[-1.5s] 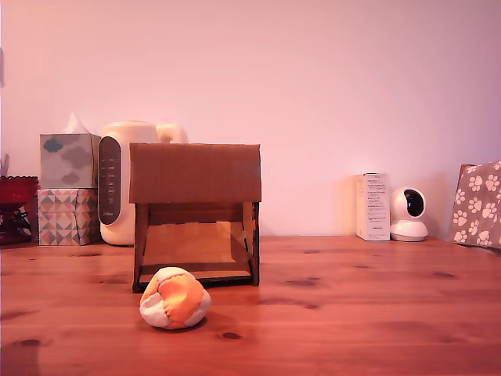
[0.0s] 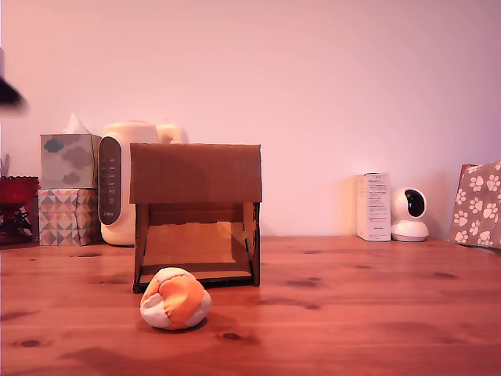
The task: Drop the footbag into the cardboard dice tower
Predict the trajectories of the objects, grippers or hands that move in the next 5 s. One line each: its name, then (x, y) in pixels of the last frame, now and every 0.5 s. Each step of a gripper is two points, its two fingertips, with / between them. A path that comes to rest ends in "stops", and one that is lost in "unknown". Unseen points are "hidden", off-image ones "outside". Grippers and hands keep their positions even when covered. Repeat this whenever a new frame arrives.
orange and white footbag: (175, 298) (175, 298) (175, 298) (175, 298) (174, 287) (167, 232) (160, 177) (156, 121) (167, 63) (194, 84) (204, 107)
gripper: (21, 104)/(21, 104) (118, 205)/(118, 205) (135, 243)/(163, 233) (149, 247)/(190, 242) (176, 282)/(218, 282) (184, 312)/(203, 312) (183, 223)/(189, 220) (167, 121)/(173, 117) (171, 66)/(177, 63) (202, 88)/(208, 86) (210, 110)/(216, 109)

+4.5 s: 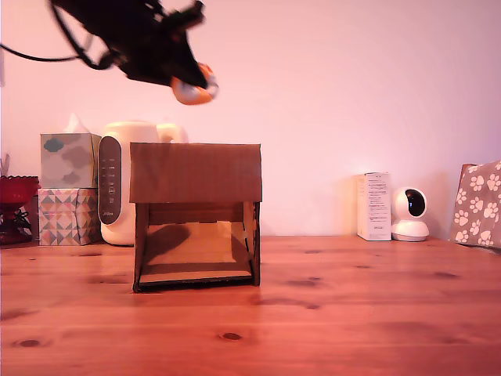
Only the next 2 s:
orange and white footbag: (194, 84) (204, 107) (222, 246) (230, 269) (232, 274)
gripper: (202, 88)/(208, 86) (210, 110)/(216, 109) (196, 105)/(220, 98) (187, 43)/(189, 43) (161, 98)/(161, 98)

